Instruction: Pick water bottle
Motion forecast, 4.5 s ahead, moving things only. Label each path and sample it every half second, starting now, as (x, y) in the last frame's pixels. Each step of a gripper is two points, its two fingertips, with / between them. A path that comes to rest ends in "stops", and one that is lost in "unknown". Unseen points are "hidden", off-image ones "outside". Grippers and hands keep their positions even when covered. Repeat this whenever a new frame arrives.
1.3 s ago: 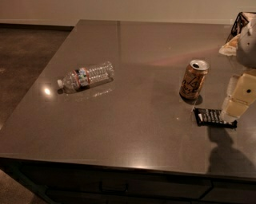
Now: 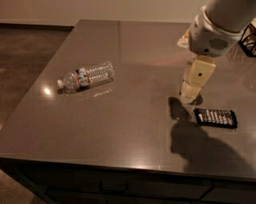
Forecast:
clear plastic water bottle: (87, 77) (87, 77) (87, 77) (87, 77) (87, 77) (87, 77) (87, 77) (86, 78) (87, 73) (88, 69)
robot gripper: (186, 101)/(183, 87) (159, 93)/(157, 79) (138, 89)/(136, 75) (122, 87)/(119, 72) (110, 85)/(107, 70) (105, 87)/(99, 71) (101, 90)/(95, 73) (97, 87)/(93, 76) (96, 81)/(93, 73) (97, 76)/(95, 70)

